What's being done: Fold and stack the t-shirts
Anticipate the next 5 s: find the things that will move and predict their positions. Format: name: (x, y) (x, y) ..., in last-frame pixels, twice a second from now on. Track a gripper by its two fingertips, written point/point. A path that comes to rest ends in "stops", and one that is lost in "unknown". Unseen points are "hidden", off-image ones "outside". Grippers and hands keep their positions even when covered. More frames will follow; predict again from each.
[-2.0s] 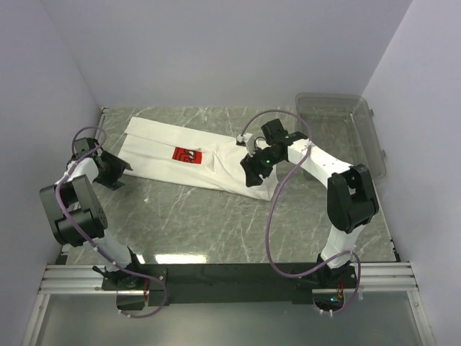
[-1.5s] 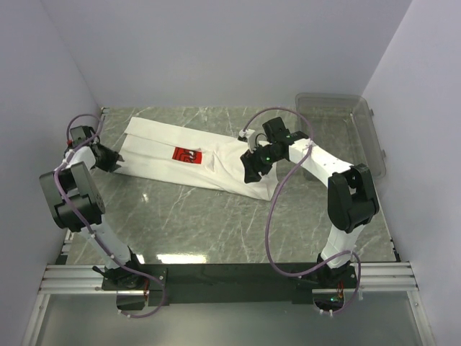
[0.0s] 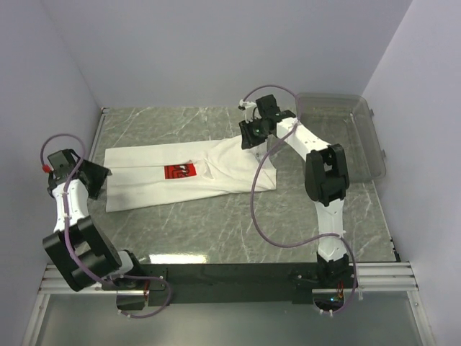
white t-shirt with red print: (189, 174) (189, 174) (189, 174) (189, 174) (189, 174) (189, 174) (181, 170) (162, 168) (157, 167) stops
robot's left gripper: (104, 189)/(111, 174) (116, 160)/(126, 148) (148, 141)/(161, 136) (201, 135)/(207, 138) (229, 153)/(229, 153) (226, 153)/(226, 153) (207, 139)/(207, 139) (179, 133)/(179, 133) (155, 106)/(171, 100) (101, 124)/(125, 109) (97, 148)/(122, 132)
robot's right gripper: (242, 148)/(246, 146) (239, 152)/(239, 152) (241, 151)/(241, 151) (247, 128)/(254, 124) (268, 123)/(274, 120) (271, 127)/(277, 125) (272, 127)/(278, 125) (269, 133)/(275, 131) (209, 177)/(211, 172) (153, 191)/(157, 189) (153, 193)/(155, 192)

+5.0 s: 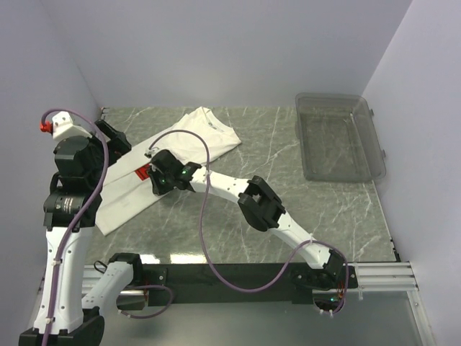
white t-shirt with red print: (157, 167) (166, 172) (176, 177) (186, 182) (189, 184) (189, 184) (187, 184) (182, 186) (173, 188) stops
robot's left gripper: (97, 149)/(122, 133) (101, 153)/(125, 138) (113, 156)/(136, 142) (140, 164)/(160, 153) (164, 144)/(176, 139) (172, 135)/(183, 131) (184, 135)/(184, 135) (159, 142)/(159, 142) (136, 147)/(146, 139) (97, 135)/(112, 122) (104, 147)/(118, 133)
robot's right gripper: (154, 193)/(155, 192) (179, 195)/(179, 195) (224, 193)/(224, 193) (244, 194)/(247, 192) (241, 166)/(244, 163) (251, 159)/(255, 157) (252, 158)/(256, 156) (252, 158)/(256, 156) (222, 189)/(227, 183) (208, 197)/(218, 194) (202, 200)/(210, 200)

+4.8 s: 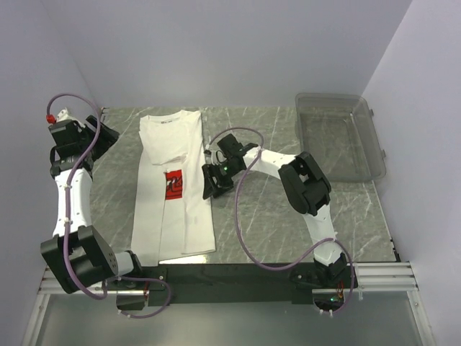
white t-shirt with red print: (173, 188) (173, 188) (177, 187) (205, 184) (214, 183) (215, 183) (215, 183) (215, 183) (215, 184) stops
robot's left gripper: (103, 147)/(117, 133) (105, 148)/(119, 135) (108, 151)/(121, 137) (120, 154)/(131, 141) (154, 160)/(163, 151) (195, 168)/(199, 167) (222, 234)/(236, 247) (232, 248)/(239, 255) (238, 249)/(238, 249) (238, 250)/(238, 250) (238, 253)/(238, 253)
robot's right gripper: (204, 199)/(214, 198) (205, 200)/(208, 200) (213, 198)/(213, 198) (244, 182)/(244, 182) (249, 176)/(257, 173) (260, 168)/(257, 154) (290, 203)/(284, 189) (294, 219)/(288, 205) (293, 214)/(285, 201) (290, 222)/(282, 213) (283, 215)/(283, 215)

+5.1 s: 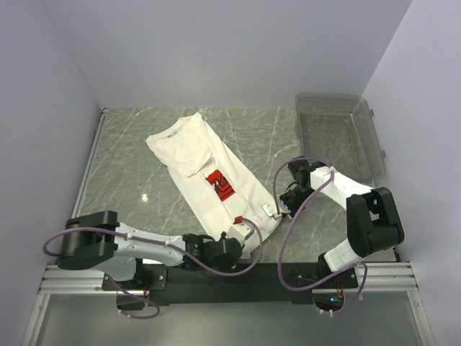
white t-shirt with red print: (214, 188) (208, 175) (205, 168) (203, 163) stops
robot's left gripper: (237, 257)/(237, 257) (226, 219)/(226, 219) (195, 188)/(195, 188) (187, 177)/(187, 177) (185, 172)/(185, 172) (166, 170)/(182, 167) (172, 170)/(187, 170) (198, 215)/(212, 219) (196, 206)/(212, 210) (196, 211)/(212, 214) (198, 208)/(209, 210)
robot's right gripper: (282, 215)/(282, 215) (264, 192)/(264, 192) (234, 163)/(234, 163) (229, 152)/(229, 152) (224, 147)/(224, 147) (221, 144)/(226, 138) (251, 166)/(250, 156) (260, 181)/(256, 172) (259, 184)/(254, 175) (255, 186)/(250, 177) (253, 184)/(249, 177)

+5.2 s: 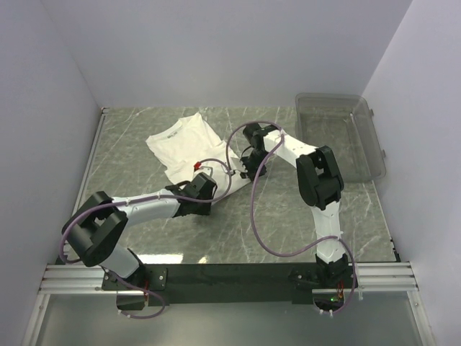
white t-shirt with red print: (200, 161) (201, 162) (203, 167) (199, 169) (192, 157) (185, 145) (182, 140) (194, 155) (212, 177) (214, 181) (203, 168)
robot's left gripper: (198, 208)/(208, 209) (206, 204)/(206, 204) (211, 217)/(211, 217) (202, 207)/(202, 207) (172, 170)/(172, 170) (160, 144)/(160, 144) (162, 139)/(162, 139) (195, 183)/(195, 183) (221, 232)/(221, 232) (196, 183)/(196, 183) (171, 162)/(171, 162)
robot's right gripper: (252, 181)/(250, 178) (251, 179)/(251, 179) (256, 179)/(256, 179) (249, 166)/(249, 166) (212, 136)/(212, 136) (202, 113)/(202, 113) (196, 112)/(196, 112) (238, 155)/(238, 155) (274, 208)/(274, 208) (248, 154)/(248, 154) (218, 135)/(218, 135)

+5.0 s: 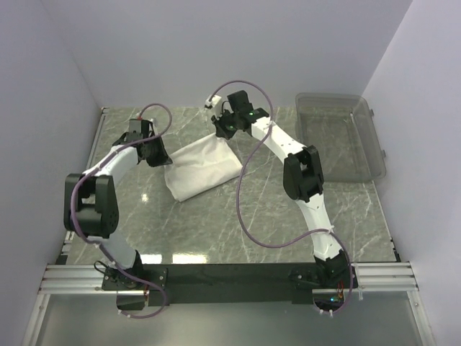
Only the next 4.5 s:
robot's left gripper: (171, 162)/(171, 162) (172, 151)/(172, 151) (150, 143)/(168, 136) (180, 142)/(180, 142) (187, 152)/(187, 152) (168, 154)/(168, 154) (153, 145)/(156, 144) (185, 170)/(189, 168) (188, 183)/(192, 181) (180, 189)/(185, 186)
robot's right gripper: (217, 135)/(217, 135) (222, 128)/(222, 128) (221, 126)/(232, 119) (223, 148)/(223, 147) (226, 161)/(226, 161) (229, 164)/(229, 164) (230, 164)/(230, 164) (219, 142)/(220, 143) stops

